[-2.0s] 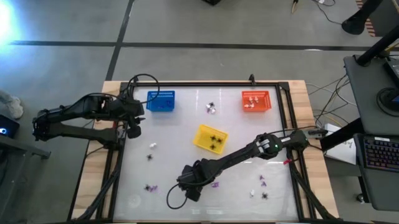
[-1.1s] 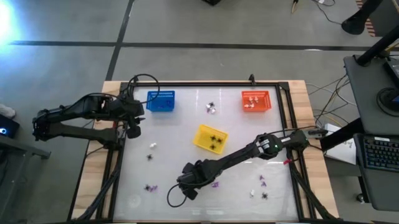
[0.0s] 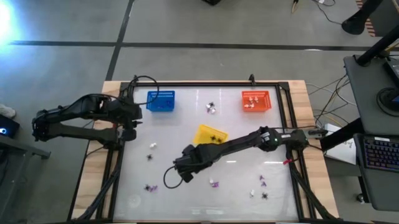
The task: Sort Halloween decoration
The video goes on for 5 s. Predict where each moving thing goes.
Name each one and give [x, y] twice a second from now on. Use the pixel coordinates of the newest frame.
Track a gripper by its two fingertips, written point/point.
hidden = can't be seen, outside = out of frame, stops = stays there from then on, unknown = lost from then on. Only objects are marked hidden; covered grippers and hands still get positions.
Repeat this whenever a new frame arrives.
robot's left gripper: [142, 119]/[142, 122] [142, 119]/[142, 122] [142, 119]/[142, 122] [142, 120]/[142, 123] [143, 120]/[144, 126] [147, 127]/[148, 132] [148, 135]/[150, 140] [150, 140]/[152, 144] [150, 143]/[151, 147] [151, 145]/[153, 149] [151, 147]/[151, 147]
robot's right gripper: [197, 165]/[197, 165] [206, 144]/[206, 144] [207, 134]/[207, 134] [208, 135]/[209, 134] [208, 135]/[210, 131] [208, 129]/[210, 125] [212, 117]/[215, 112] stops

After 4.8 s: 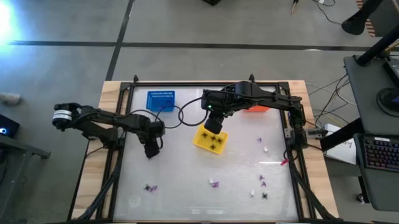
robot's left gripper: [151, 146]/[152, 148] [155, 147]/[155, 147] [167, 141]/[167, 141] [177, 137]/[177, 137] stops
robot's right gripper: [213, 117]/[215, 112] [215, 118]/[217, 113] [213, 128]/[215, 123] [196, 135]/[199, 129] [187, 143]/[190, 137] [182, 140]/[185, 134] [181, 139]/[184, 132] [181, 137]/[184, 132] [181, 137]/[183, 132] stops

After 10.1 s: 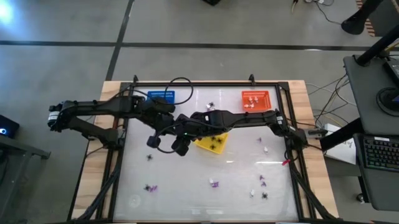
robot's left gripper: [176, 135]/[176, 135] [176, 137]/[176, 137] [177, 135]/[176, 135] [178, 131]/[176, 135] [170, 126]/[168, 131] [166, 123]/[164, 129] [166, 123]/[164, 129] [165, 120]/[164, 126] [164, 117]/[164, 123] [163, 113]/[163, 118] [164, 112]/[164, 117]
robot's right gripper: [178, 137]/[181, 132] [179, 134]/[180, 131] [179, 134]/[179, 134] [181, 135]/[181, 135] [188, 132]/[188, 132] [208, 126]/[208, 126] [214, 111]/[214, 110] [220, 94]/[220, 94] [226, 88]/[226, 88] [238, 90]/[238, 89] [250, 96]/[250, 96]

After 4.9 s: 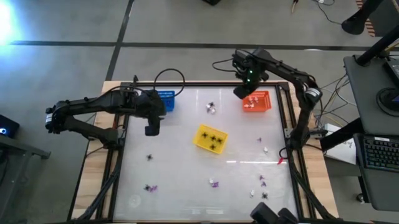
robot's left gripper: [164, 112]/[164, 118] [165, 111]/[165, 117] [164, 112]/[165, 117] [163, 112]/[165, 117] [159, 114]/[160, 119] [148, 118]/[149, 123] [145, 119]/[146, 124] stops
robot's right gripper: [249, 95]/[249, 95] [253, 102]/[254, 102] [253, 100]/[256, 98] [250, 107]/[254, 105] [248, 116]/[252, 113] [244, 128]/[248, 125] [244, 139]/[248, 136] [231, 155]/[236, 152] [225, 170]/[229, 168] [218, 181]/[222, 178] [214, 182]/[218, 179]

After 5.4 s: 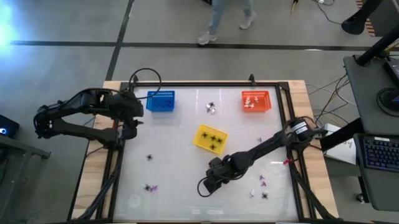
robot's left gripper: [142, 117]/[143, 123] [142, 117]/[143, 123] [142, 117]/[143, 123] [142, 117]/[142, 123] [141, 117]/[142, 122] [142, 116]/[143, 122] [143, 112]/[144, 118] [147, 109]/[149, 114] [148, 107]/[150, 112] stops
robot's right gripper: [214, 185]/[219, 182] [216, 185]/[219, 183] [219, 184]/[219, 183] [217, 183]/[217, 183] [205, 169]/[205, 169] [195, 149]/[195, 149] [189, 129]/[189, 129] [182, 112]/[182, 112] [172, 108]/[172, 108] [168, 102]/[168, 102] [170, 99]/[170, 99]

